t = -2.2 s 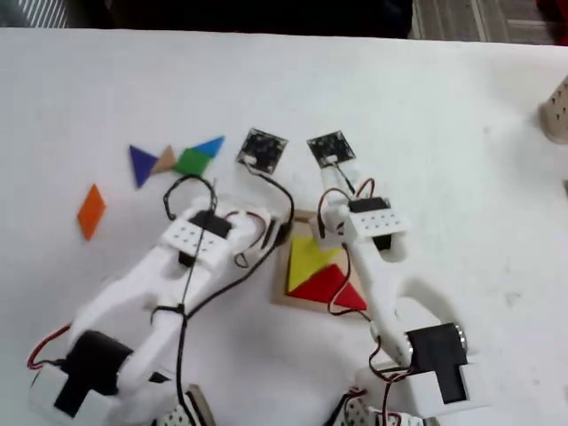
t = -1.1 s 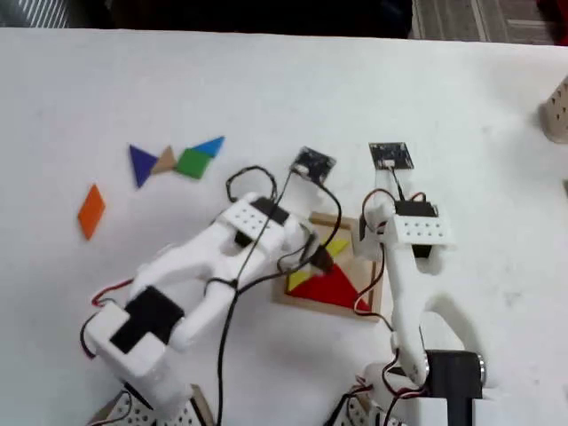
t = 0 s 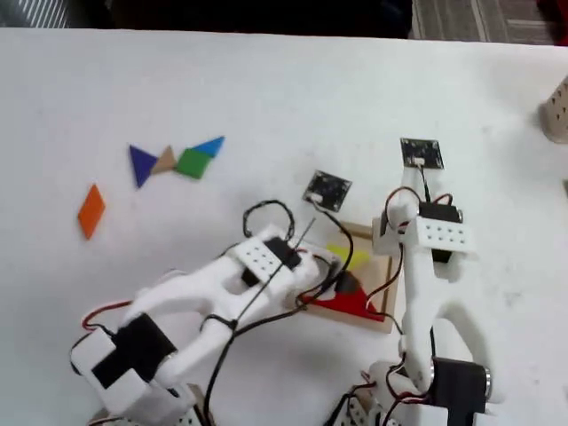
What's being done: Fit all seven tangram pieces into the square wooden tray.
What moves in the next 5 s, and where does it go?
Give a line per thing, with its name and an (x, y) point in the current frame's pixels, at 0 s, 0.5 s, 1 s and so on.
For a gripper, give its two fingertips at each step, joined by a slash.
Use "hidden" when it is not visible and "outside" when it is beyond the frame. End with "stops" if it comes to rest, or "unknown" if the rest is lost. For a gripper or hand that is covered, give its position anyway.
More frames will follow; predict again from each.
square wooden tray: (347, 272) (347, 272) (348, 272) (349, 271) (350, 270) (355, 263) (323, 193) (298, 178) (288, 173) stops
large yellow triangle: (333, 264) (337, 262) (350, 252) (355, 249) (362, 246) (368, 241) (330, 169) (303, 153) (282, 159) (276, 162) (275, 162)
large red triangle: (343, 297) (343, 297) (345, 297) (346, 295) (347, 294) (346, 288) (321, 218) (300, 204) (296, 184) stops
left gripper: (327, 280)/(357, 288) (334, 275)/(362, 283) (347, 261)/(364, 266) (354, 258)/(368, 262) (355, 260)/(366, 268) (355, 260)/(365, 268) (319, 191)/(330, 195) (293, 177)/(304, 179) (278, 173)/(291, 176) (271, 172)/(286, 176) (250, 167)/(265, 168)
right gripper: (377, 249)/(390, 250) (379, 249)/(391, 250) (400, 254)/(413, 256) (405, 255)/(417, 257) (407, 259)/(418, 262) (411, 258)/(424, 261) (412, 258)/(424, 261) (412, 258)/(424, 261) (411, 261)/(423, 264) (411, 261)/(423, 264) (399, 253)/(411, 255)

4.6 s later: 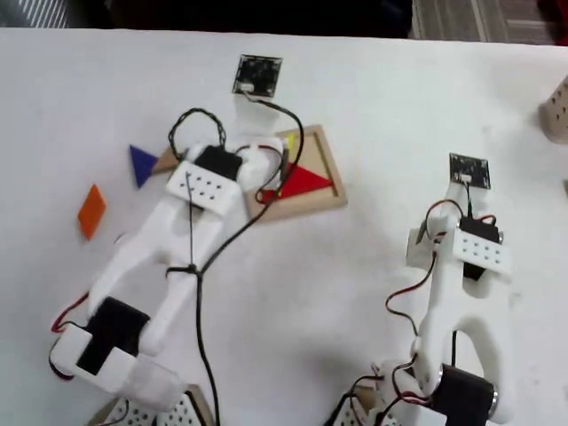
square wooden tray: (288, 173) (288, 173) (288, 173) (289, 173) (290, 174) (295, 184) (299, 209) (302, 244) (305, 279) stops
large yellow triangle: (275, 162) (275, 162) (275, 162) (275, 162) (276, 164) (282, 172) (286, 196) (288, 230) (291, 264) stops
large red triangle: (296, 184) (296, 184) (296, 184) (296, 184) (297, 186) (301, 196) (304, 221) (306, 256) (308, 292) stops
left gripper: (270, 172)/(285, 176) (245, 165)/(260, 166) (235, 163)/(248, 162) (219, 161)/(232, 159) (204, 163)/(217, 161) (203, 167)/(216, 164) (197, 180)/(211, 177) (189, 198)/(202, 196) (181, 217)/(193, 215) stops
right gripper: (411, 261)/(423, 264) (396, 251)/(408, 253) (369, 217)/(382, 218) (337, 181)/(350, 180) (318, 168)/(333, 166) (323, 175)/(339, 174) (328, 201)/(342, 200) (332, 239)/(345, 237) (337, 277)/(348, 274) (345, 263)/(357, 260) (322, 231)/(335, 228)

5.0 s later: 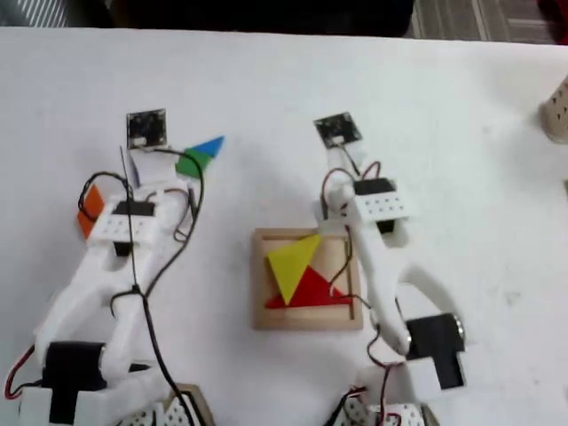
large yellow triangle: (291, 264) (291, 264) (284, 268) (282, 267) (283, 260) (280, 252) (278, 255) stops
large red triangle: (308, 292) (308, 292) (308, 296) (307, 301) stops
right gripper: (322, 231)/(335, 228) (307, 236)/(319, 233) (307, 252)/(319, 248) (309, 265)/(320, 260) (309, 278)/(320, 273) (300, 300)/(312, 294) (294, 305)/(306, 298) (288, 311)/(300, 303) (289, 271)/(300, 263) (284, 267)/(295, 259) (278, 269)/(289, 261)

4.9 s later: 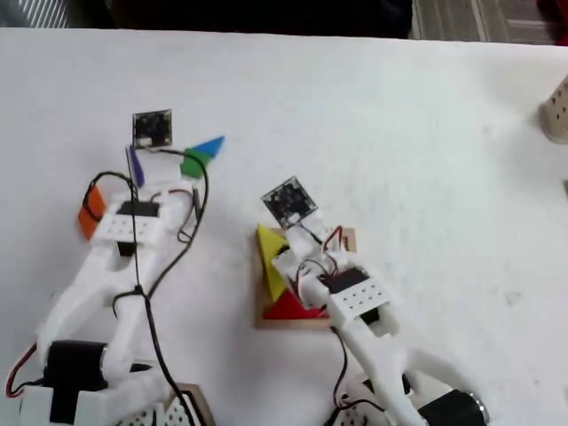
large yellow triangle: (276, 257) (276, 257) (276, 258) (282, 266) (282, 269) (277, 277) (274, 282) stops
left gripper: (186, 217)/(198, 216) (186, 217)/(198, 216) (186, 218)/(198, 216) (186, 219)/(198, 217) (186, 219)/(198, 217) (186, 219)/(198, 217) (176, 219)/(188, 217) (126, 215)/(141, 212) (87, 211)/(105, 209) (86, 206)/(108, 212) (90, 199)/(108, 208)
right gripper: (279, 268)/(290, 260) (274, 271)/(286, 263) (274, 272)/(286, 266) (281, 278)/(293, 272) (286, 286)/(298, 279) (276, 284)/(288, 277) (274, 279)/(286, 272) (296, 261)/(309, 256) (310, 250)/(323, 247) stops

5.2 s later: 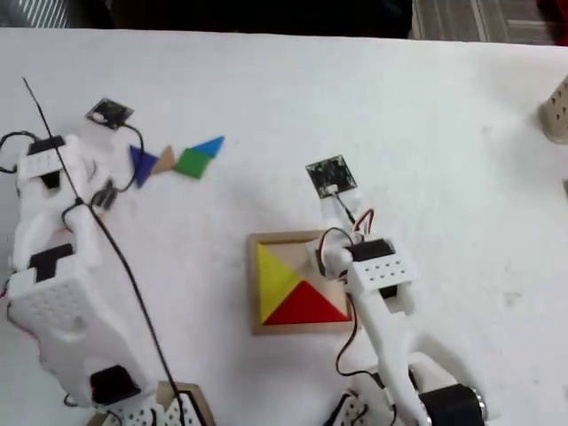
left gripper: (91, 196)/(107, 207) (91, 209)/(104, 220) (76, 233)/(92, 248) outside outside outside outside (117, 297)/(131, 299) (147, 303)/(159, 304) (149, 298)/(161, 300) (146, 290)/(159, 291)

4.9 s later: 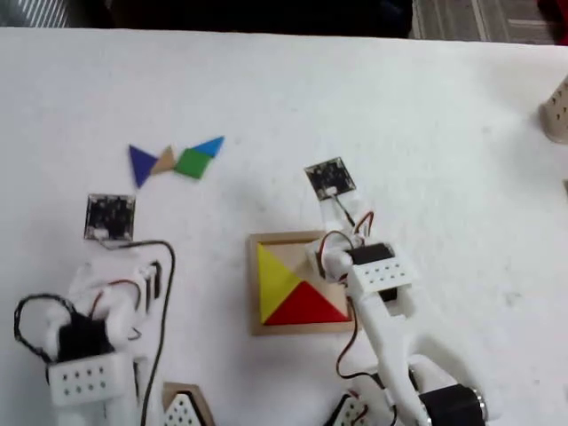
orange parallelogram: hidden hidden hidden hidden hidden (79, 344) hidden hidden (95, 330) stops
left gripper: (145, 288)/(157, 288) (154, 300)/(166, 300) (151, 296)/(163, 296) (154, 303)/(166, 303) (156, 310)/(169, 311) (165, 310)/(177, 312) (130, 311)/(142, 313) (99, 315)/(119, 312) (72, 322)/(98, 320) (67, 339)/(90, 355) (78, 332)/(102, 350)

